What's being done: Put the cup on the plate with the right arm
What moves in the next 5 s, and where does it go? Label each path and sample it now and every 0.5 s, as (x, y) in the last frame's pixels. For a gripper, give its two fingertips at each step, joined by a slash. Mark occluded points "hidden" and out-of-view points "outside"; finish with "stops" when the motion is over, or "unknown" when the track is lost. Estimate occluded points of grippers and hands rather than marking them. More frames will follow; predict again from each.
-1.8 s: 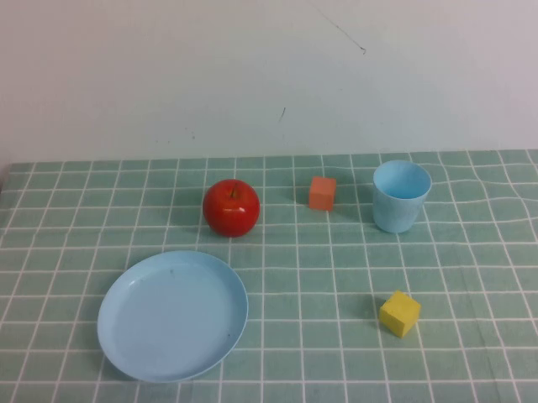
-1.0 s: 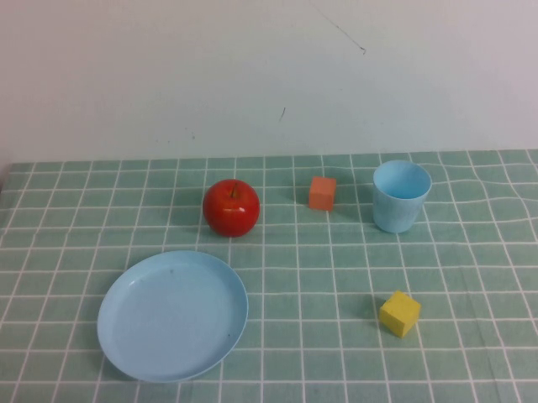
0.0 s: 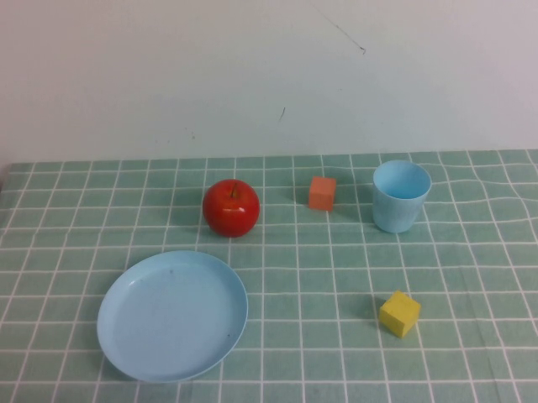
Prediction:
light blue cup: (401, 196) (401, 196) (401, 196) (401, 196) (401, 196) (401, 196) (401, 196) (381, 196) (330, 199) (245, 227) (211, 266)
robot's right gripper: outside outside outside outside outside (445, 133)/(474, 122) (407, 169)/(431, 160) (407, 190)/(425, 182) (392, 169)/(394, 168) (243, 216)/(243, 215) (201, 260)/(202, 258)

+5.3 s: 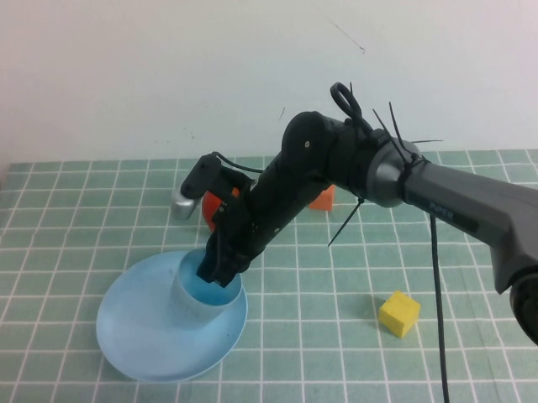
light blue cup: (206, 285) (190, 289) (179, 290) stops
robot's right gripper: (205, 274)/(206, 270) (190, 271)/(197, 260) (177, 247)/(183, 237) (260, 100)/(260, 100) (482, 6)/(482, 6) outside outside outside outside outside outside

